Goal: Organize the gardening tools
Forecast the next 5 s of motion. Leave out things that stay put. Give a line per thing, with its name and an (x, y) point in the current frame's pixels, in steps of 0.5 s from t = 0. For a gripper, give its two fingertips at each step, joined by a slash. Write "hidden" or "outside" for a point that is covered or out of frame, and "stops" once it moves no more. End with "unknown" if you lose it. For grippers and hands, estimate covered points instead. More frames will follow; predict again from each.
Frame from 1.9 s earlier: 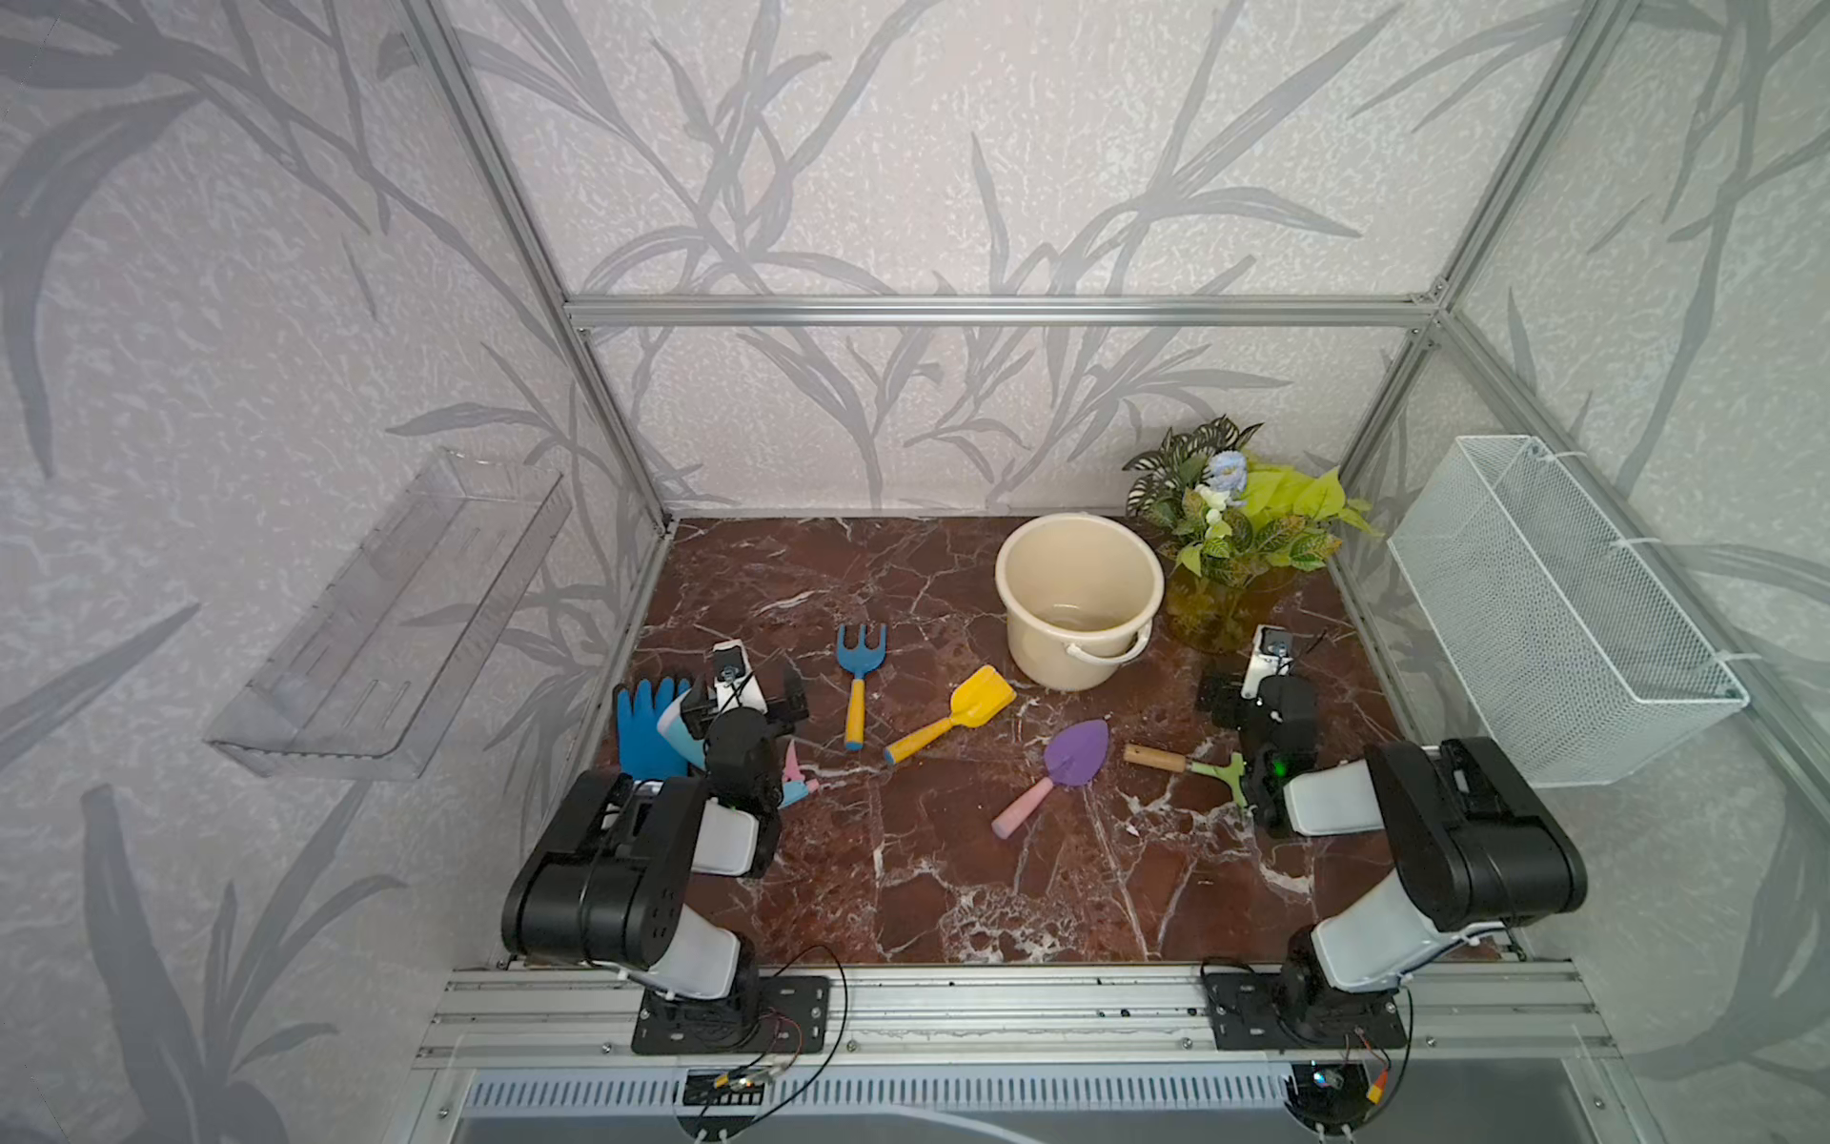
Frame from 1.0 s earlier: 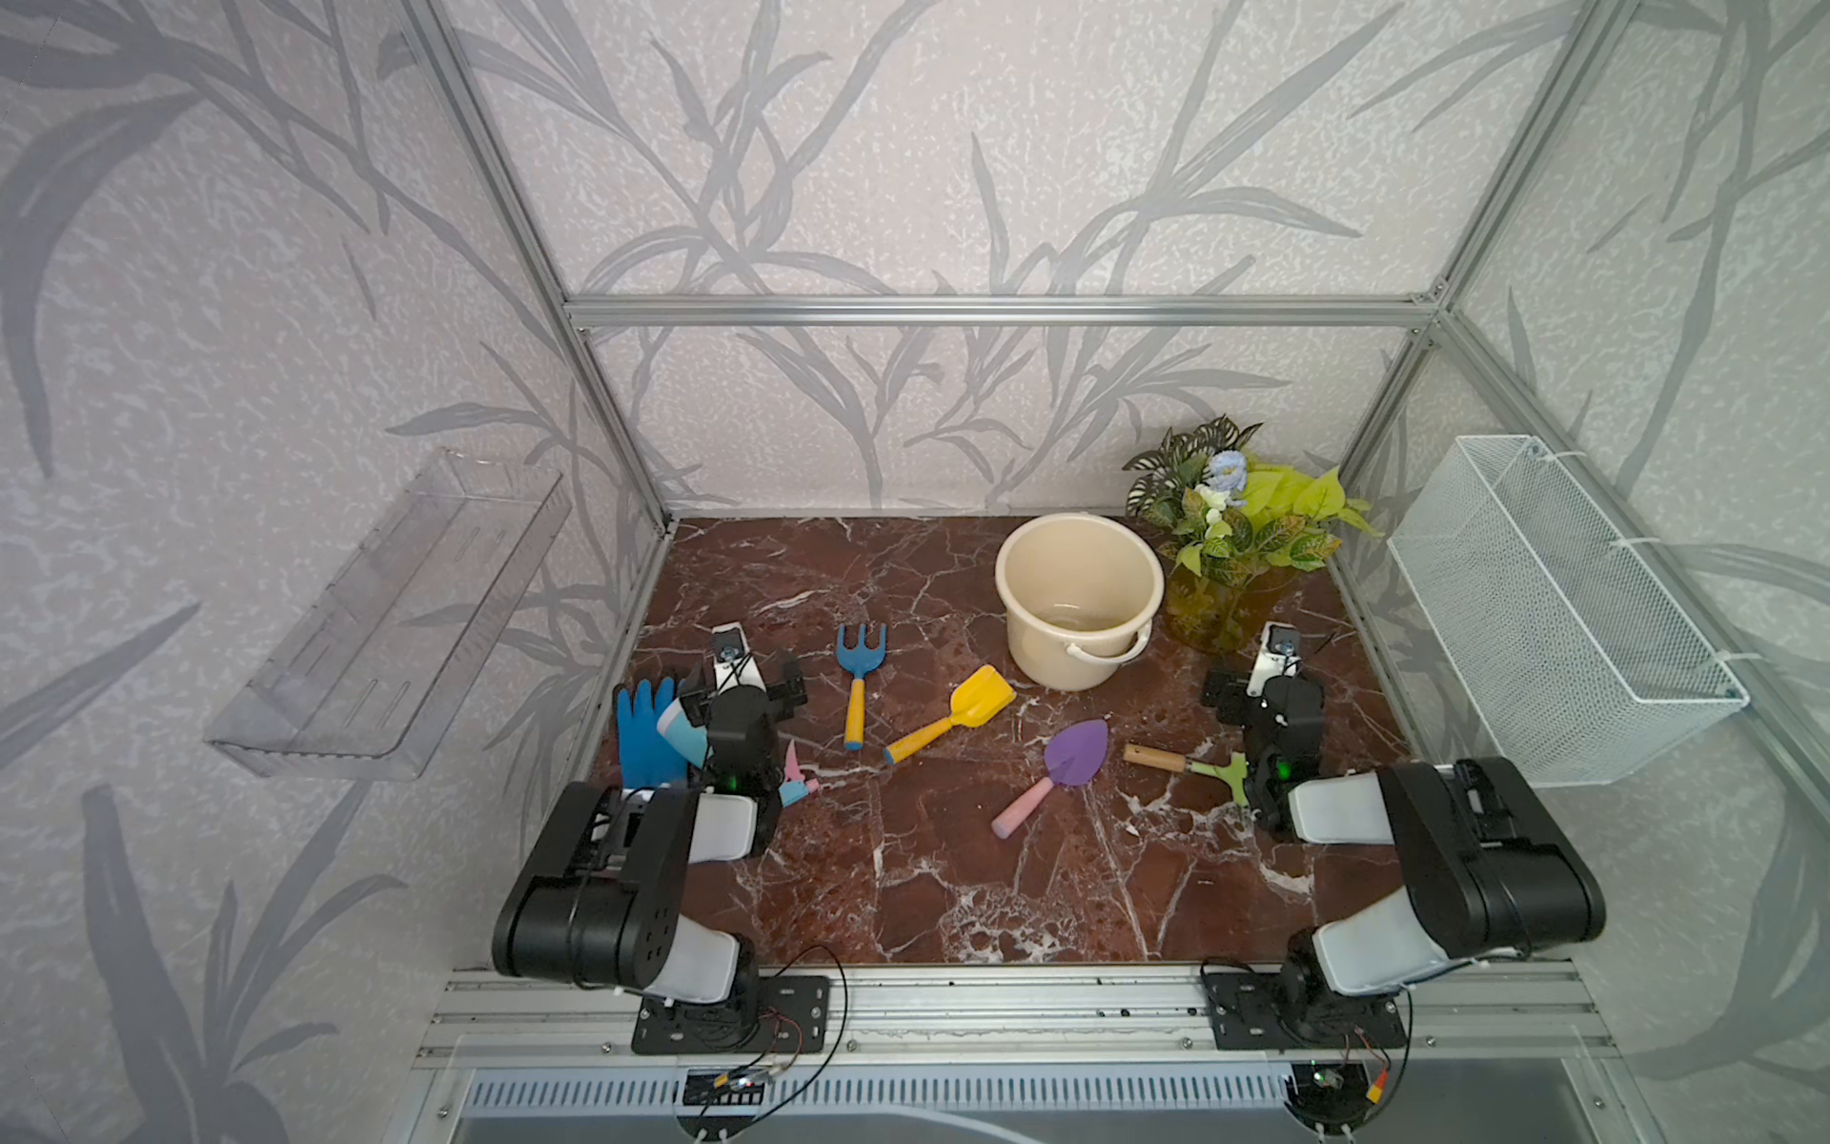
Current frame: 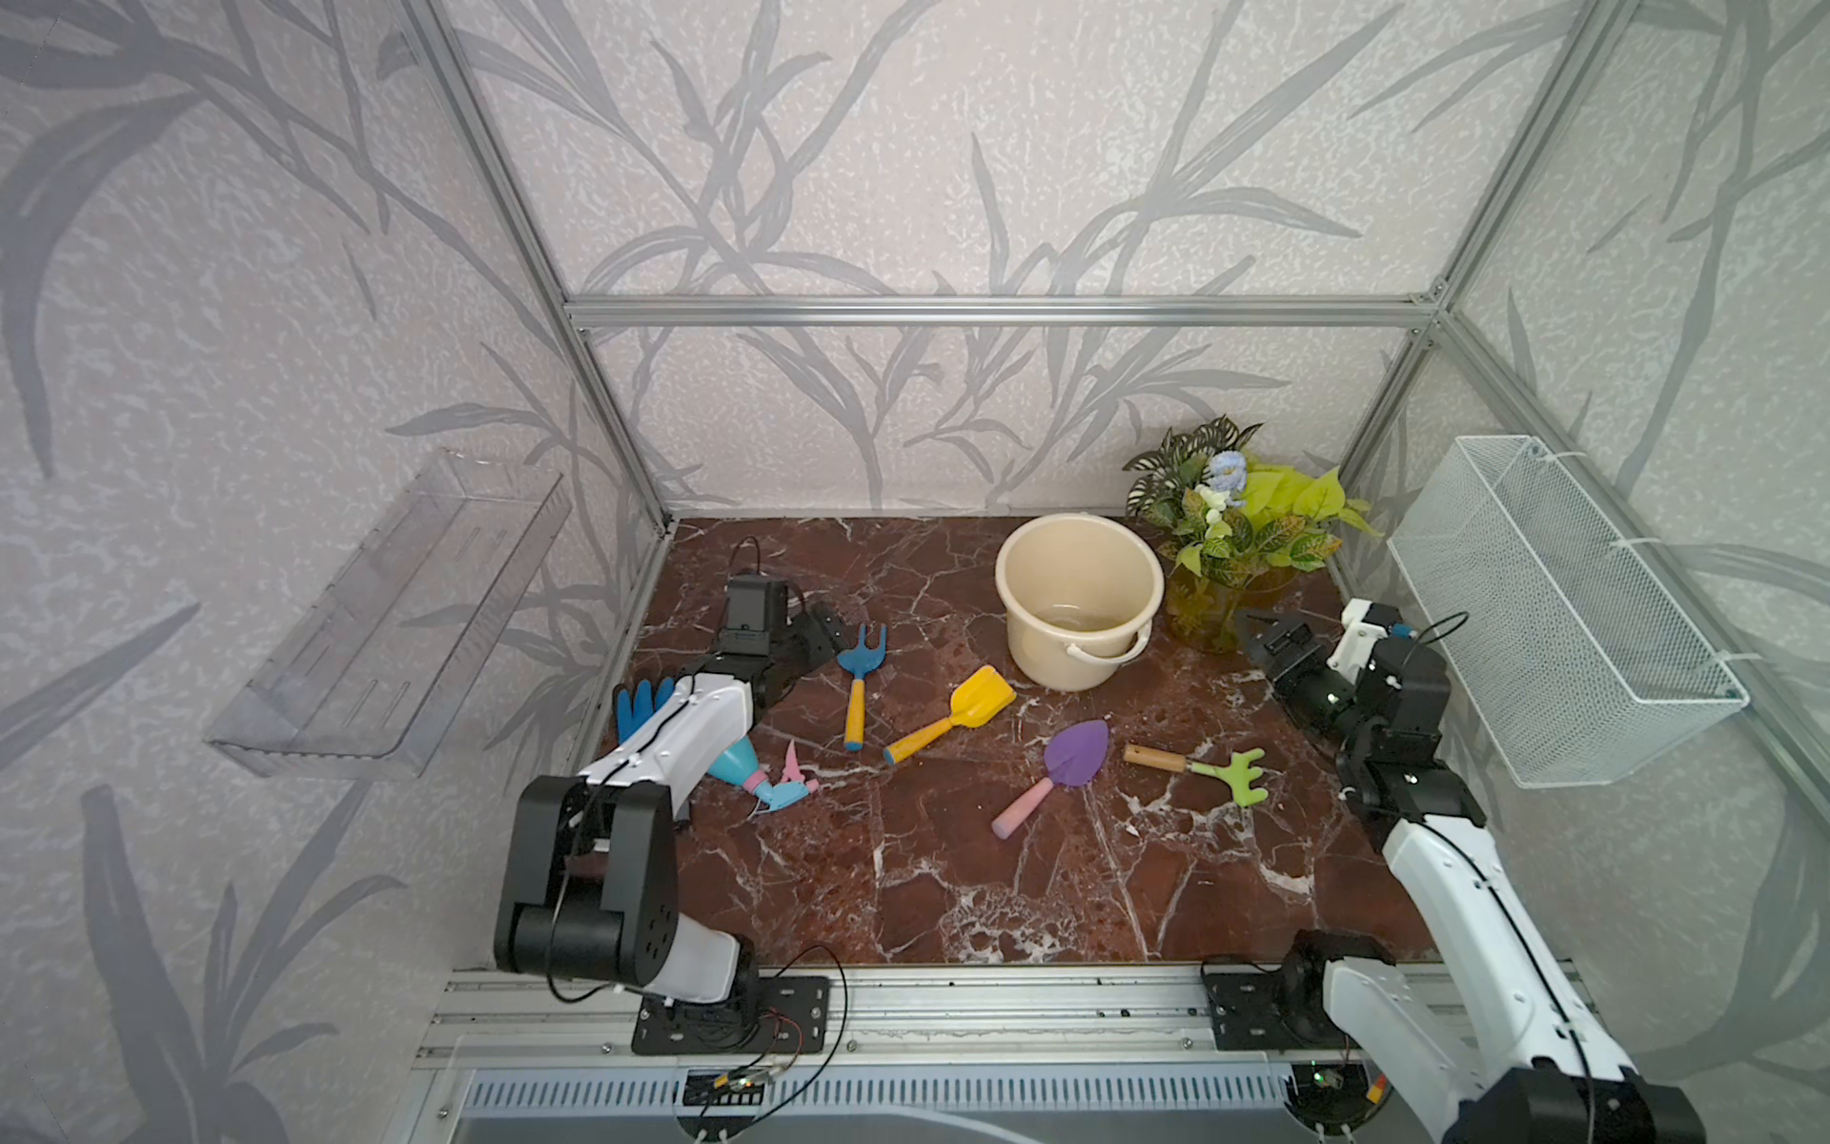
blue hand fork with yellow handle: (858, 678) (858, 678) (858, 678) (869, 673) (925, 646) (981, 620) (1037, 622) (1044, 611) (1064, 538) (1064, 535) (1055, 583)
robot's left gripper: (794, 655)/(842, 623) (832, 688)/(868, 676) (838, 709)/(870, 700) (842, 717)/(867, 711) (866, 707)/(882, 706) (949, 647)/(965, 651) (1011, 678)/(1027, 688) (1023, 675)/(1038, 685) (951, 634)/(1027, 670) (883, 649)/(963, 664) (850, 669)/(924, 666)
robot's right gripper: (1235, 615)/(1261, 657) (1164, 679)/(1213, 702) (1153, 706)/(1208, 724) (1150, 708)/(1204, 726) (1148, 704)/(1200, 722) (1105, 646)/(1139, 658) (1057, 599)/(1081, 607) (1072, 588)/(1073, 588) (1092, 497)/(1093, 497) (1064, 497)/(1066, 497) (1048, 539)/(1049, 538)

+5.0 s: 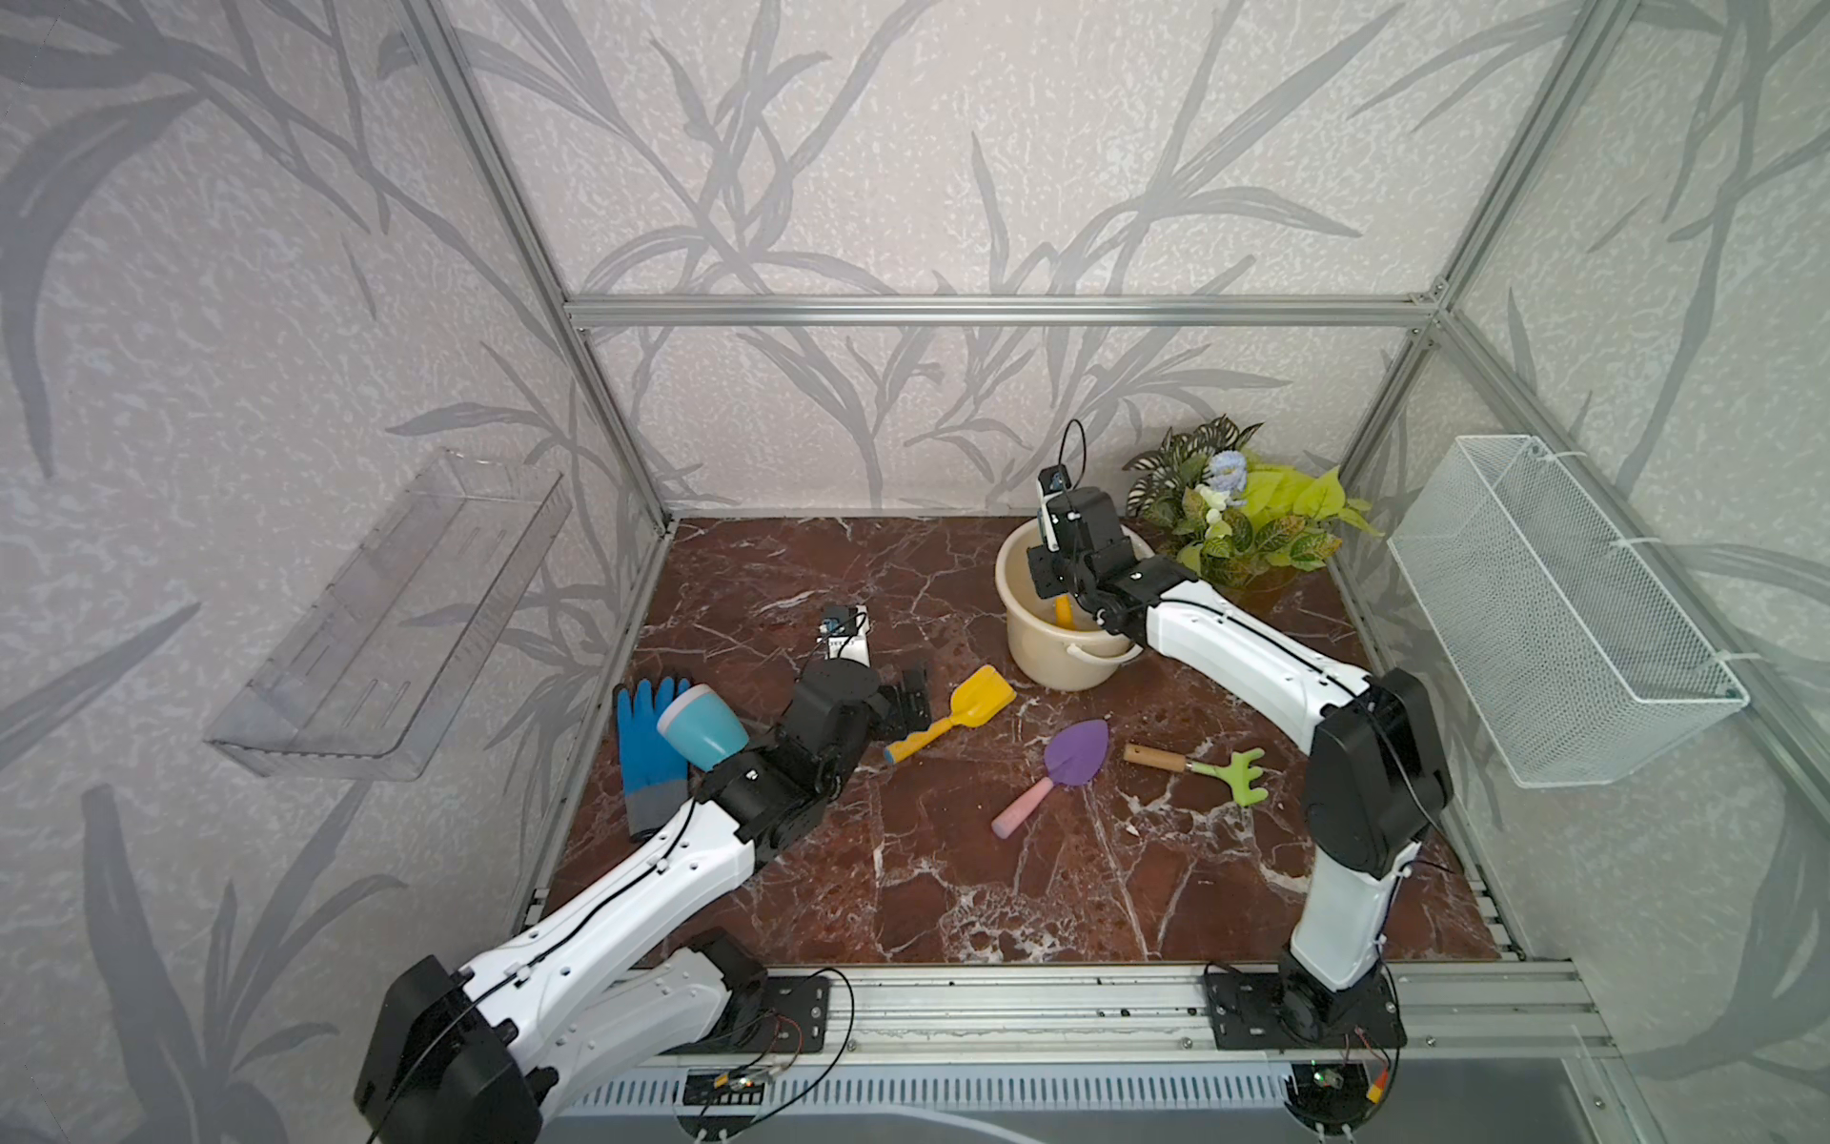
yellow shovel: (958, 709) (958, 709) (958, 709) (958, 709) (958, 715) (961, 718) (952, 724) (973, 694) (994, 664) (1015, 635) (1044, 578)
robot's left gripper: (850, 669)/(924, 666) (856, 681)/(930, 678) (875, 675)/(947, 674) (892, 705)/(947, 709) (905, 744)/(950, 748) (919, 753)/(954, 760) (925, 758)/(941, 761) (923, 705)/(940, 708) (968, 689)/(985, 697) (989, 700)/(1007, 709) (970, 677)/(1027, 707)
robot's right gripper: (1048, 539)/(1049, 538) (1034, 542)/(1059, 535) (1079, 530)/(1131, 522) (1114, 636)/(1165, 630) (1121, 654)/(1170, 649) (1120, 650)/(1170, 646) (1119, 650)/(1168, 648) (1095, 651)/(1148, 649) (1034, 600)/(1076, 600) (1032, 604)/(1048, 604) (1047, 599)/(1049, 599)

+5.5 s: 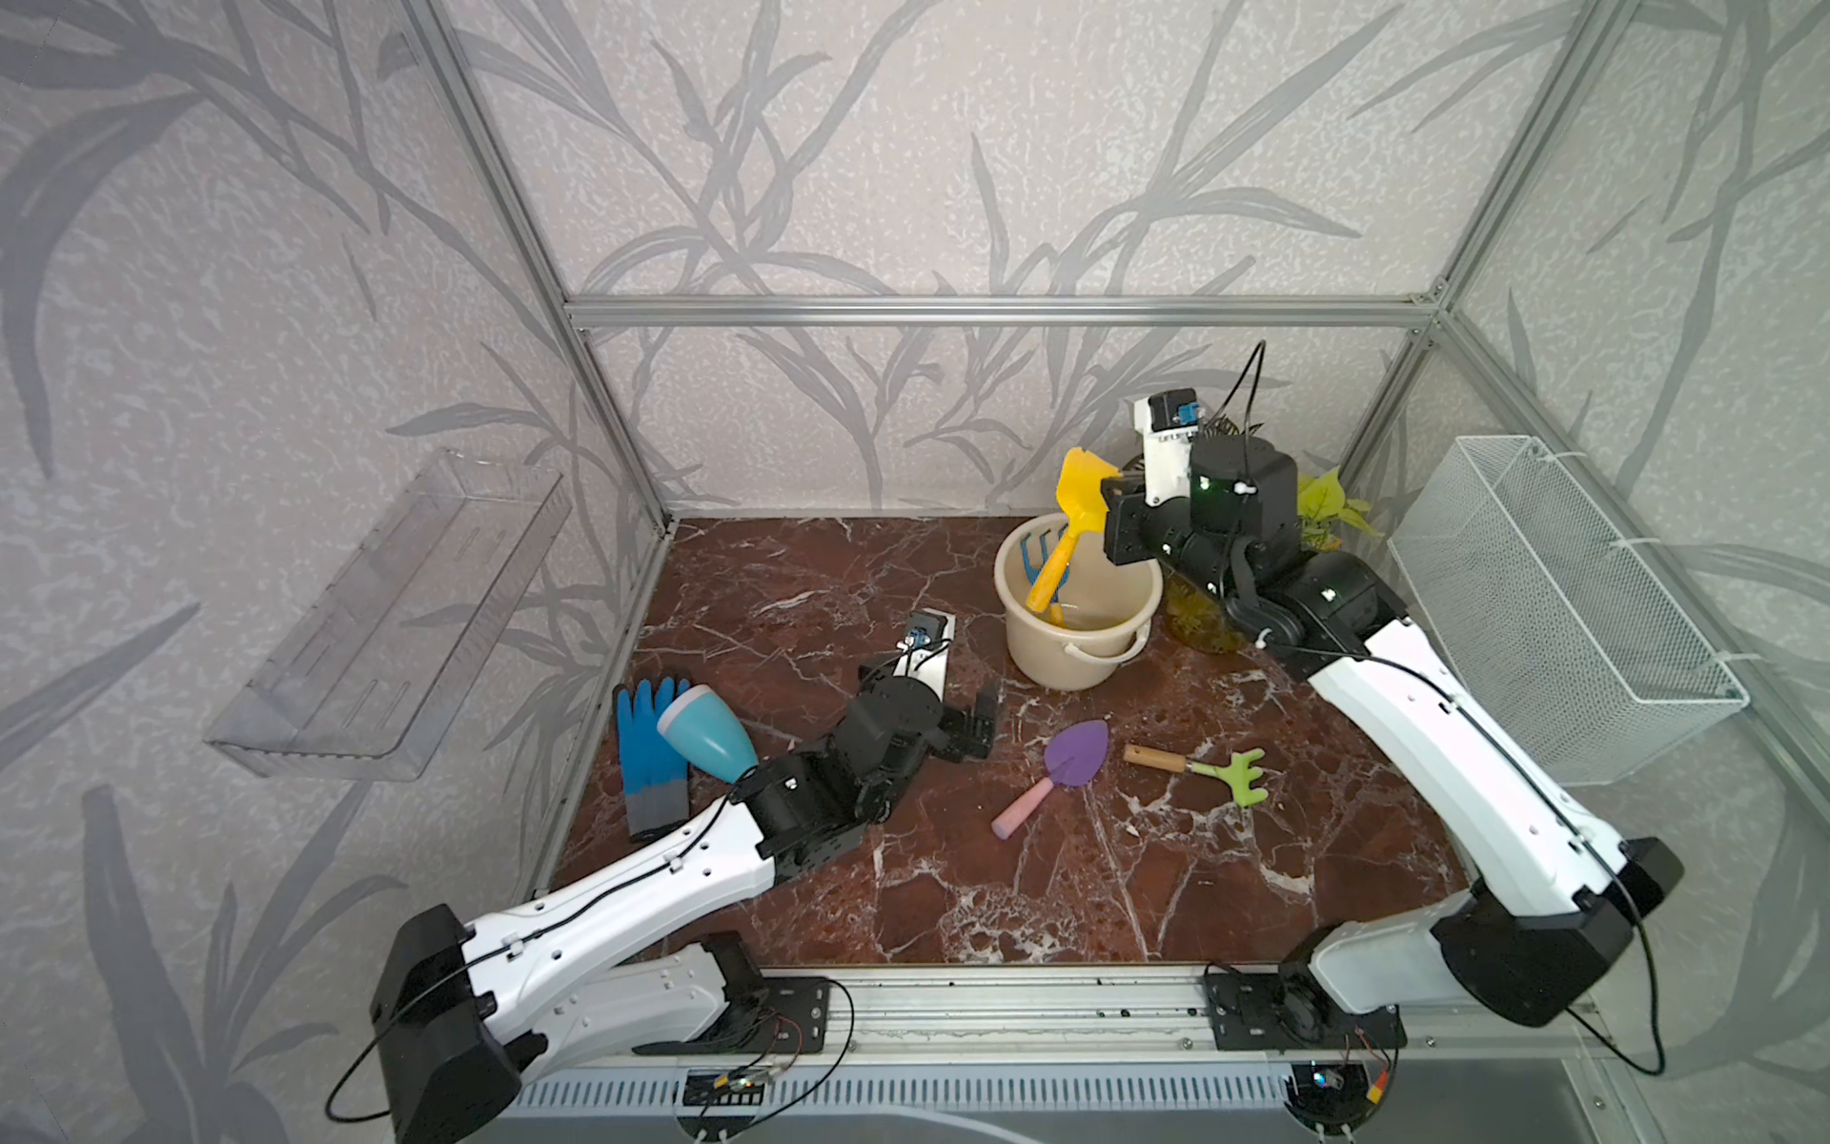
yellow shovel: (1072, 521) (1069, 556) (1057, 578) (1048, 590) stops
purple trowel with pink handle: (1058, 772) (1058, 772) (1058, 772) (1058, 772) (1058, 772) (1058, 772) (1058, 772) (1056, 769) (1072, 748) (1091, 716) (1103, 696)
robot's left gripper: (915, 658)/(996, 682) (899, 672)/(980, 691) (893, 675)/(973, 692) (892, 676)/(971, 692) (923, 693)/(997, 715) (970, 752)/(1022, 776) (1000, 790)/(1037, 814) (1012, 814)/(1027, 824) (1027, 789)/(1043, 801) (1042, 771)/(1059, 784) (1049, 759)/(1065, 773)
robot's right gripper: (1102, 481)/(1105, 481) (1084, 518)/(1086, 518) (1065, 559)/(1068, 558) (1043, 562)/(1084, 545) (1100, 565)/(1162, 549) (1154, 670)/(1213, 664) (1165, 698)/(1222, 697) (1168, 702)/(1225, 703) (1158, 695)/(1213, 701) (1117, 665)/(1153, 670) (1124, 649)/(1126, 649)

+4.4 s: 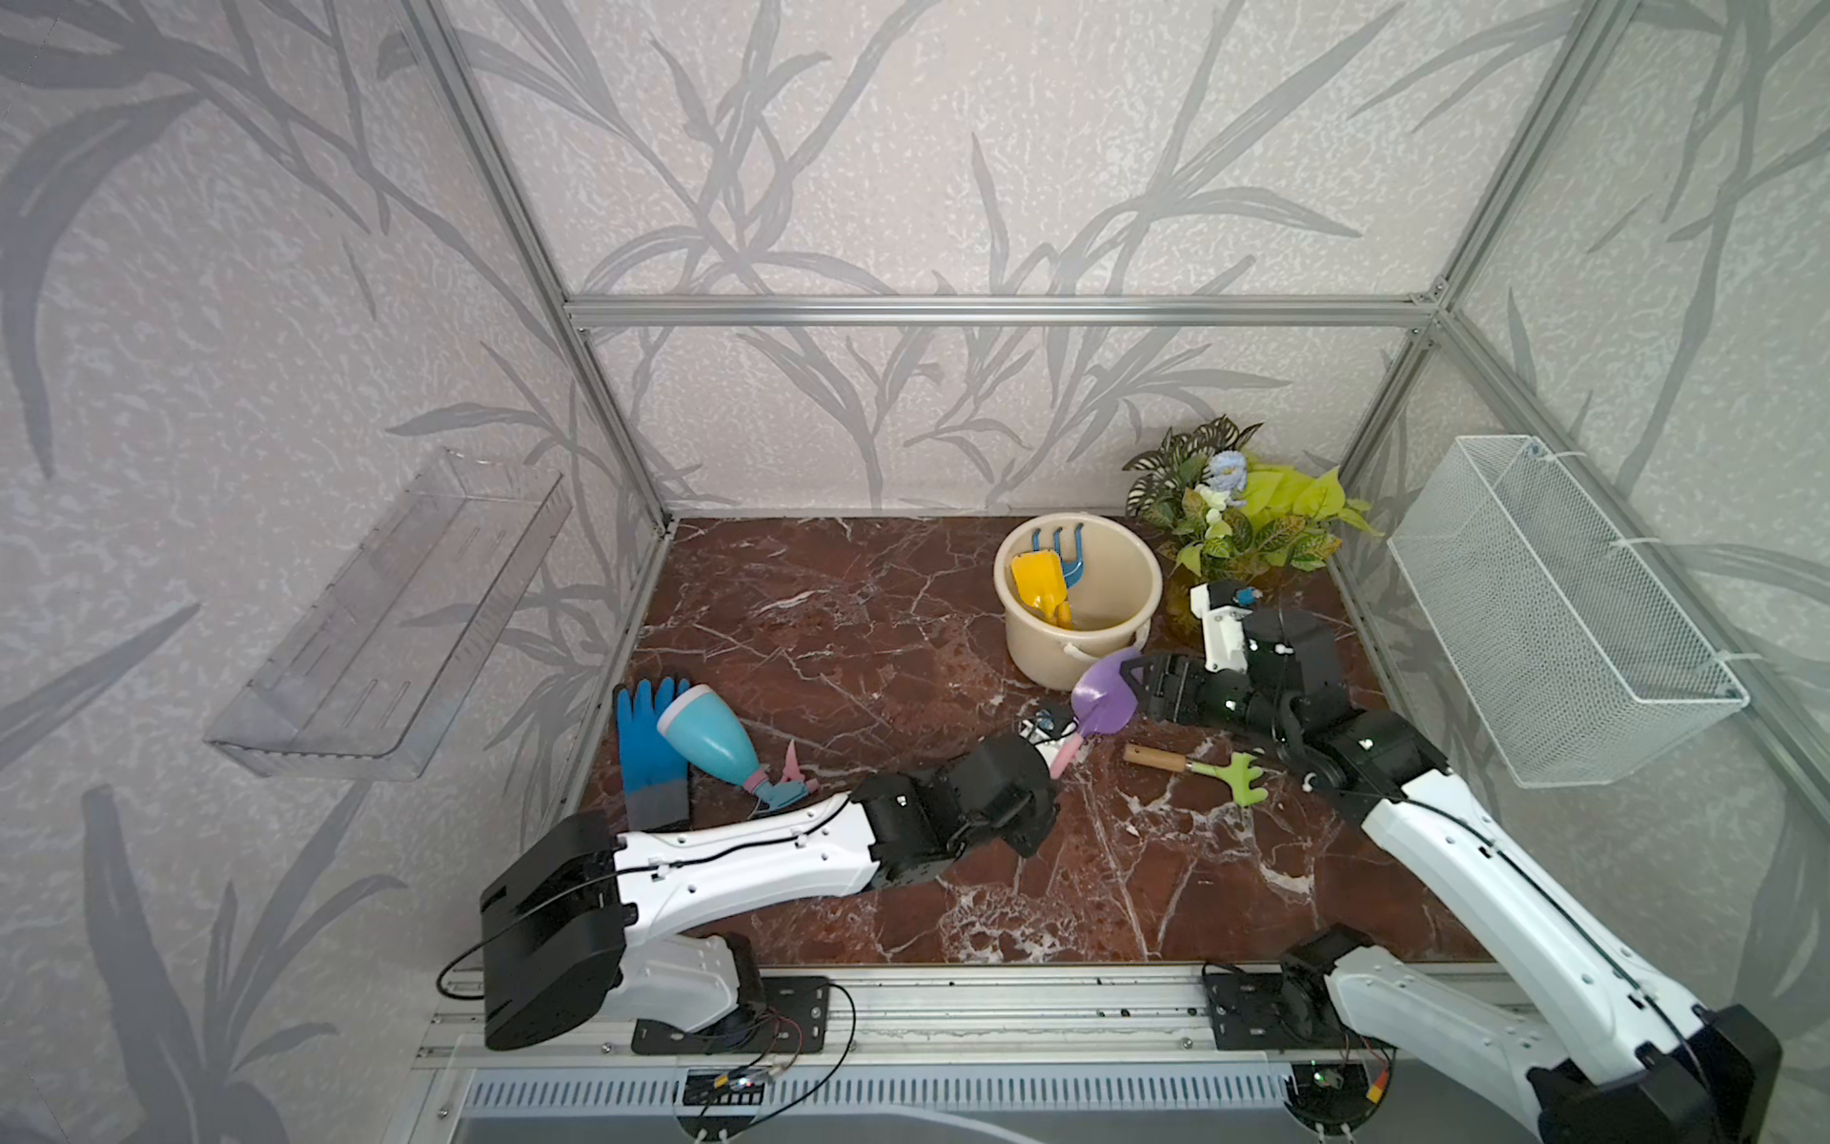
purple trowel with pink handle: (1089, 718) (1101, 704) (1119, 648) (1134, 578) (1122, 564) (1090, 577) hidden hidden (1044, 581) stops
robot's left gripper: (1041, 775)/(1057, 788) (1048, 760)/(1065, 774) (1029, 720)/(1088, 764) (957, 681)/(1036, 712) (909, 687)/(989, 704) (905, 693)/(984, 707) (900, 694)/(979, 707) (897, 694)/(975, 707) (917, 690)/(994, 707) (932, 693)/(1008, 709) (933, 694)/(1008, 710)
robot's right gripper: (1120, 668)/(1159, 673) (1121, 651)/(1130, 652) (1138, 619)/(1139, 619) (1170, 522)/(1172, 522) (1141, 481)/(1143, 481) (1073, 517)/(1075, 516) (1031, 554)/(1038, 550) (1019, 550)/(1060, 525) (1188, 587)/(1251, 593) (1187, 734)/(1234, 766) (1172, 739)/(1202, 776)

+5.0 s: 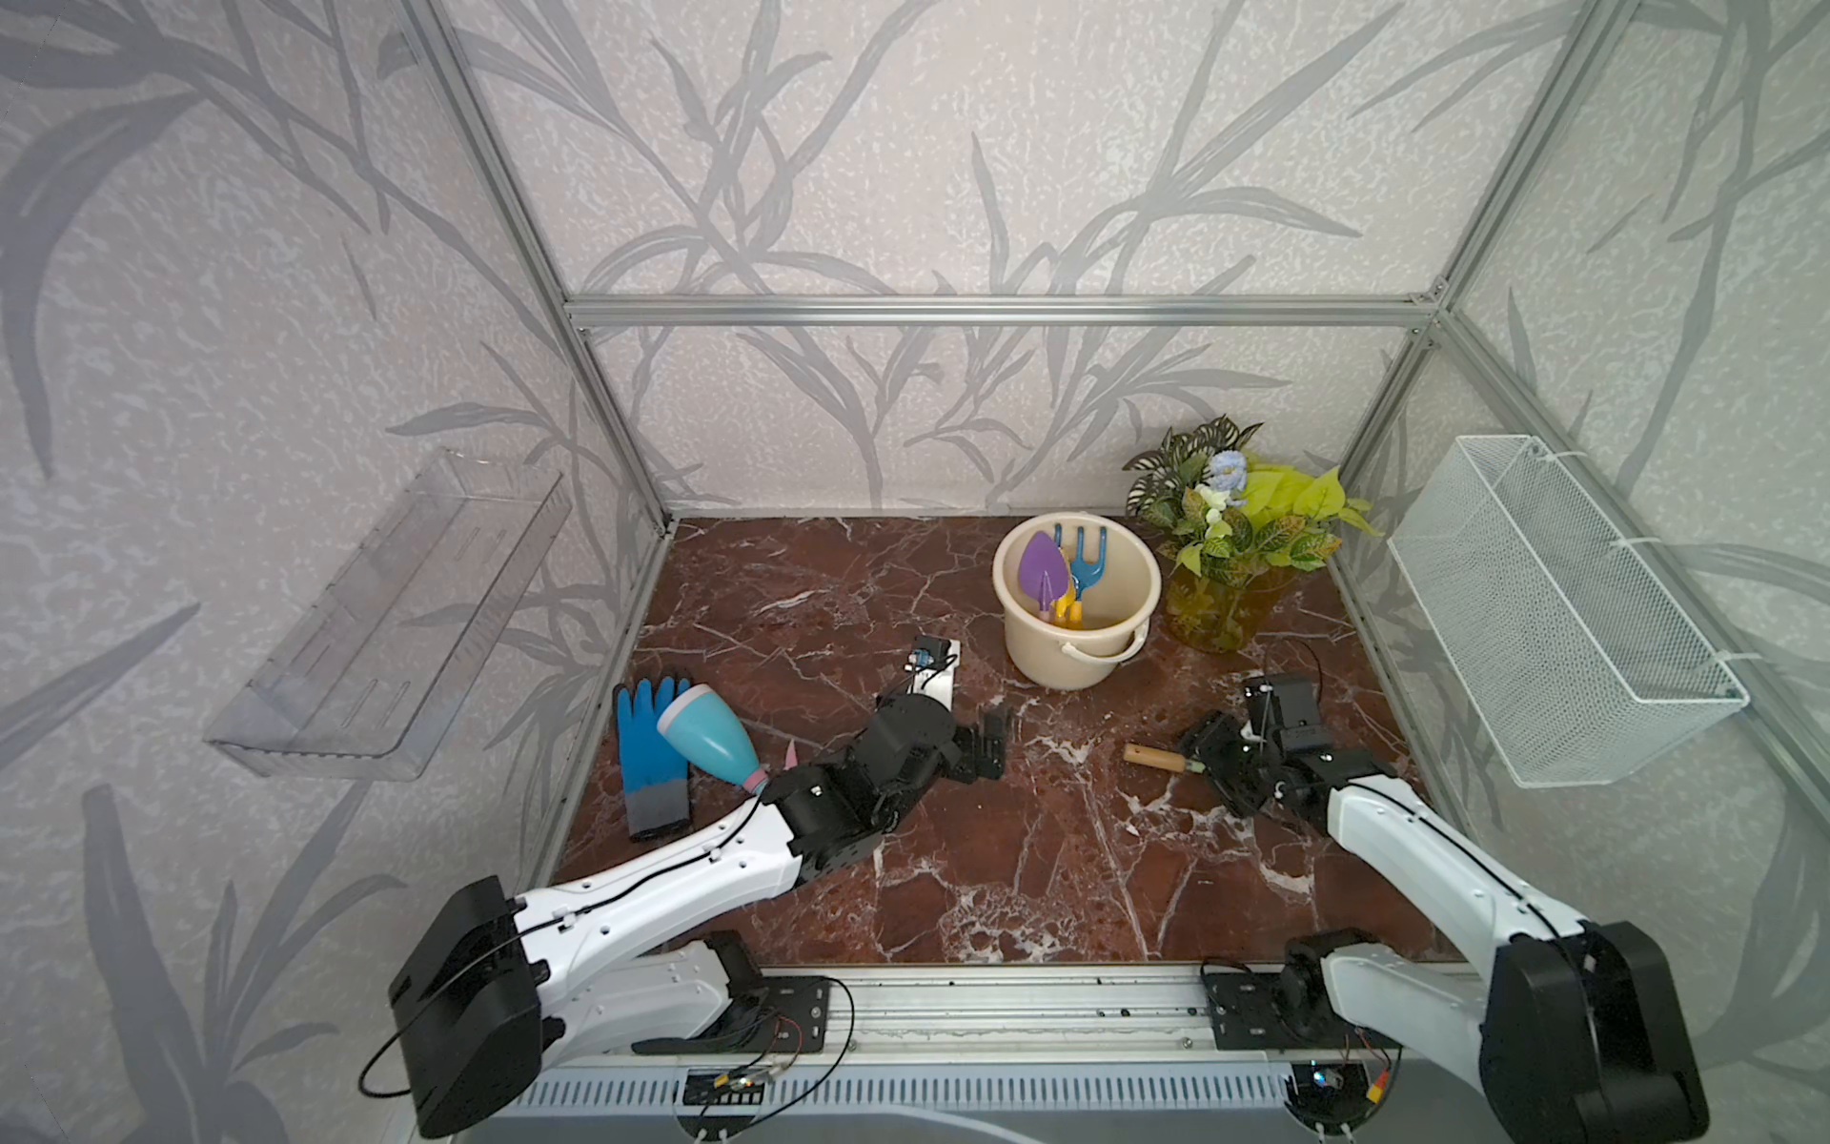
green rake with wooden handle: (1198, 766) (1198, 764) (1192, 748) (1192, 745) (1192, 742) (1192, 741) (1188, 739) (1192, 729) (1197, 706) (1180, 680) (1165, 651)
robot's left gripper: (933, 694)/(1008, 710) (929, 698)/(1004, 713) (924, 702)/(999, 717) (908, 713)/(983, 724) (907, 712)/(982, 723) (911, 715)/(985, 727) (912, 715)/(986, 727) (913, 715)/(987, 727) (947, 693)/(1016, 710) (1019, 676)/(1080, 702) (1087, 679)/(1145, 711)
robot's right gripper: (1172, 737)/(1200, 775) (1170, 737)/(1190, 770) (1168, 727)/(1185, 753) (1172, 727)/(1191, 748) (1173, 728)/(1190, 746) (1172, 726)/(1190, 744) (1177, 729)/(1186, 739) (1182, 733)/(1189, 739) (1192, 698)/(1199, 704) (1171, 672)/(1179, 675) (1153, 644)/(1161, 645)

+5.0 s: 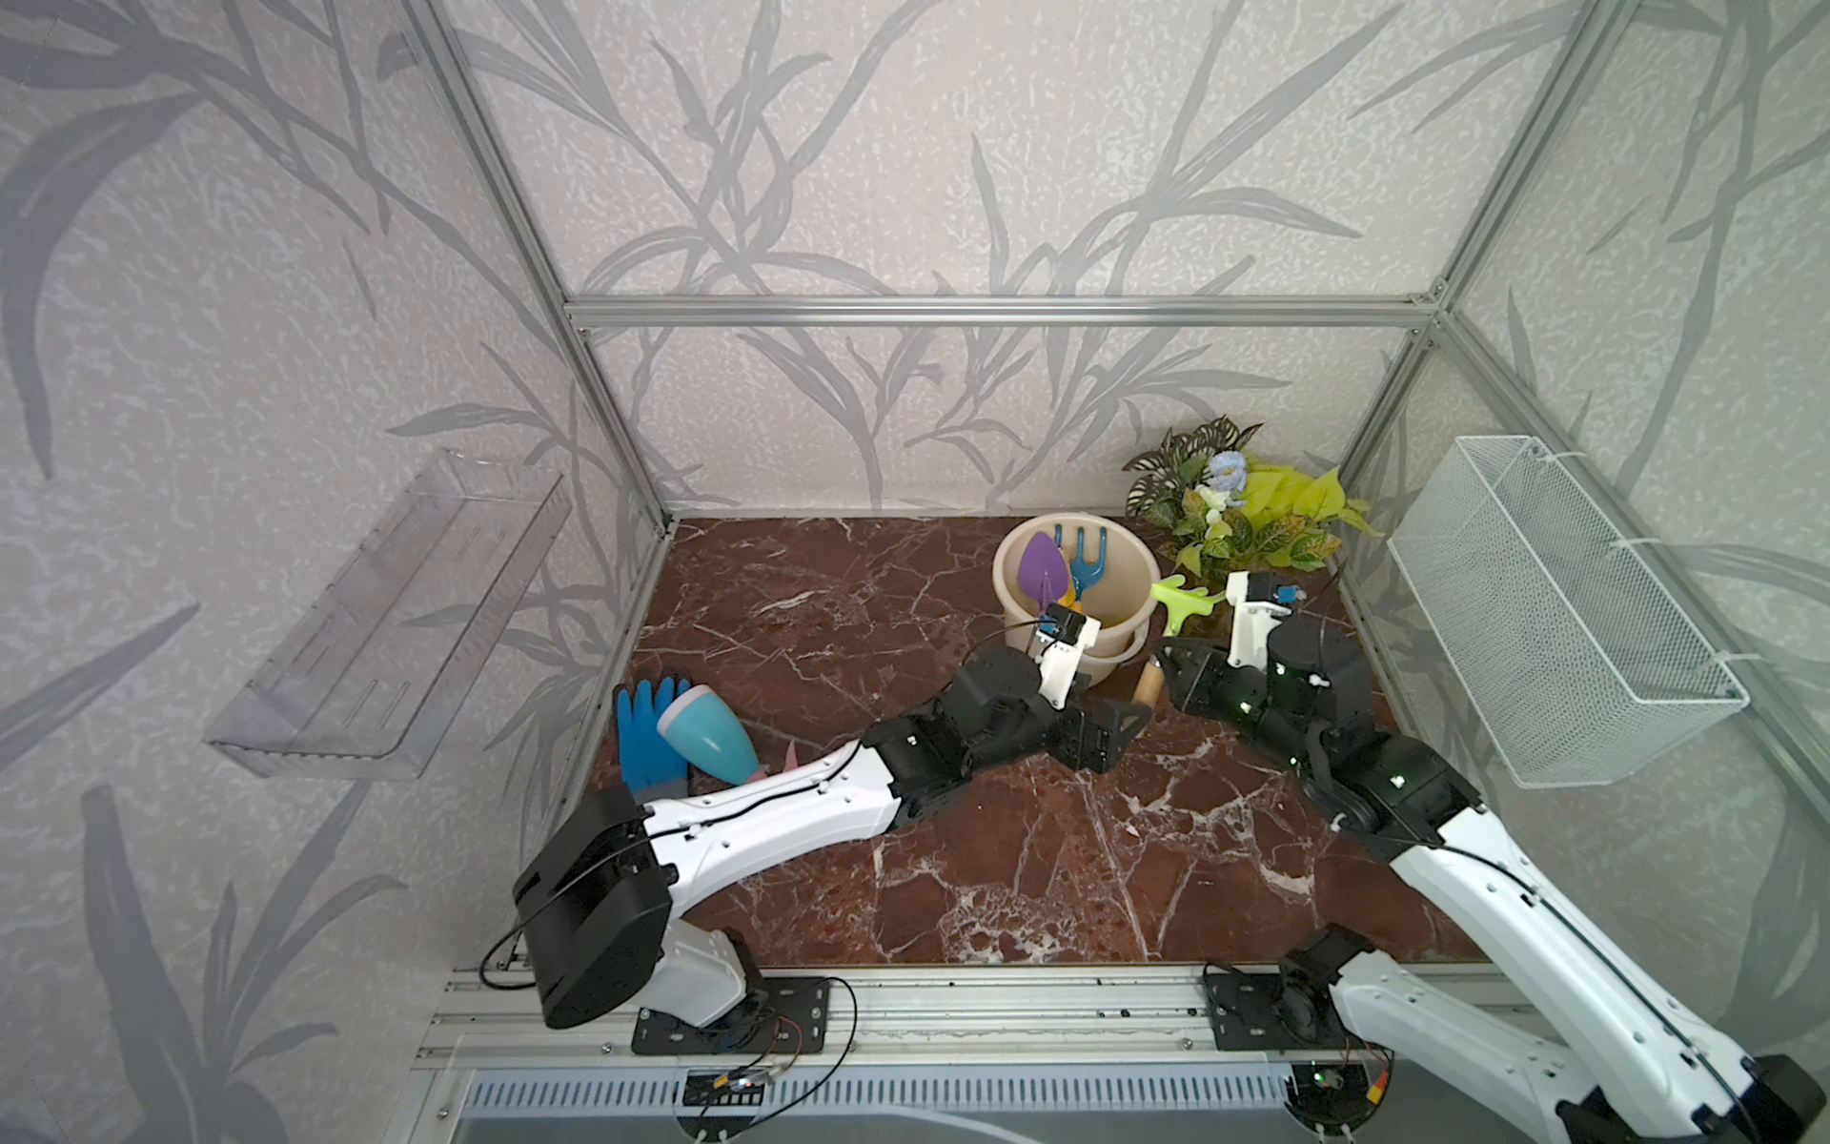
green rake with wooden handle: (1164, 649) (1167, 641) (1165, 635) (1145, 635) (1140, 619) (1136, 561) (1113, 559) (1104, 569) (1098, 582) (1095, 594) (1095, 598)
robot's left gripper: (1089, 680)/(1146, 712) (1127, 681)/(1165, 704) (1145, 692)/(1160, 702) (1124, 695)/(1139, 706) (1119, 696)/(1134, 707) (1028, 670)/(1098, 702) (908, 655)/(986, 662) (904, 665)/(981, 670) (906, 665)/(982, 670) (901, 662)/(977, 666) (892, 623)/(972, 622)
robot's right gripper: (1154, 643)/(1161, 644) (1160, 633)/(1167, 635) (1156, 633)/(1168, 637) (1132, 616)/(1160, 627) (1127, 614)/(1134, 617) (1130, 539)/(1139, 541) (1105, 513)/(1115, 514) (1101, 529)/(1110, 530) (1091, 551)/(1101, 552) (1083, 538)/(1118, 541) (1109, 515)/(1179, 519)

